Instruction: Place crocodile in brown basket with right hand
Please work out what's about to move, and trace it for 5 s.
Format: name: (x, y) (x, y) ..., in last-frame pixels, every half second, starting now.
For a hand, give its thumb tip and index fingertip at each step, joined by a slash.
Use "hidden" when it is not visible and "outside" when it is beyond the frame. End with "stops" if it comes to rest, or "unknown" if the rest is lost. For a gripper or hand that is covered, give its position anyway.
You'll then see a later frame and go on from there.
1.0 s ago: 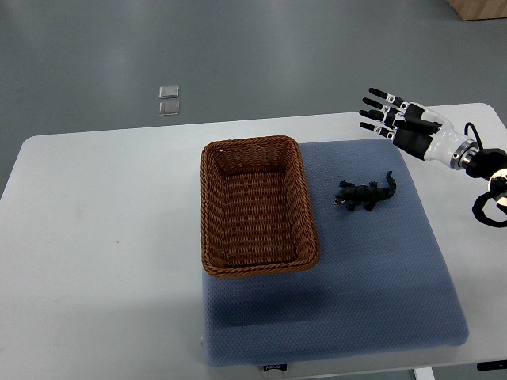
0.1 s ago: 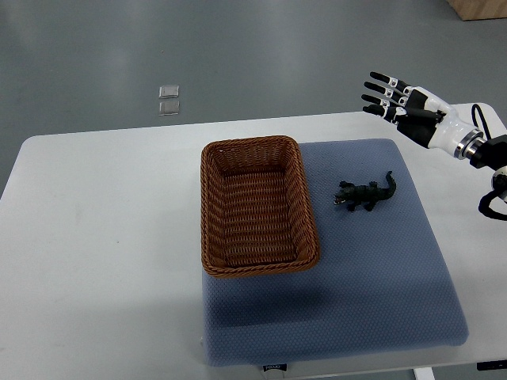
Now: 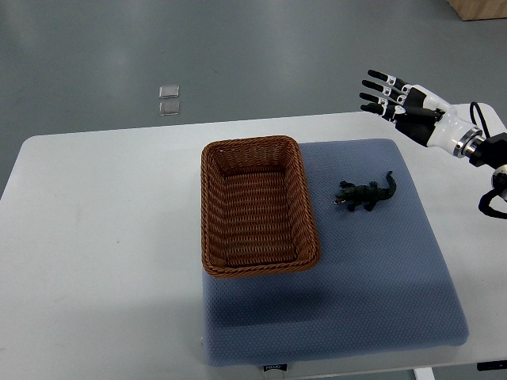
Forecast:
white and black robot hand: (386, 115)/(368, 73) (363, 123)/(358, 80) (360, 162)/(335, 104) (376, 187)/(330, 140) (383, 204)/(330, 171) (381, 207)/(329, 177) (378, 209)/(327, 182) (375, 210)/(328, 186) (377, 209)/(337, 192) (377, 205)/(340, 189) (376, 199)/(340, 184)

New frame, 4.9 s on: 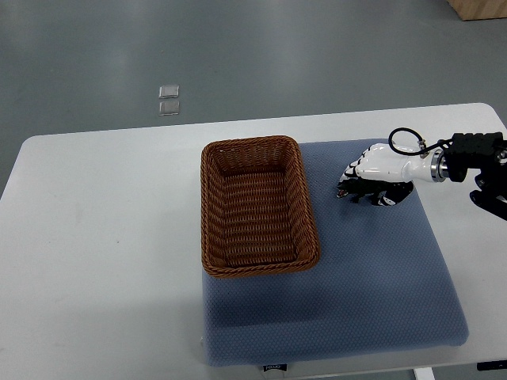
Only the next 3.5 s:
dark toy crocodile: (367, 188) (364, 177) (358, 167) (337, 161) (293, 161) (267, 167) (266, 182) (266, 197)
white and black robot hand: (376, 203)/(339, 187) (373, 187)/(343, 173) (365, 177)/(338, 163) (343, 171)/(317, 156) (299, 171)/(272, 155) (279, 163)/(255, 140) (294, 143)/(282, 106) (310, 123)/(308, 71)

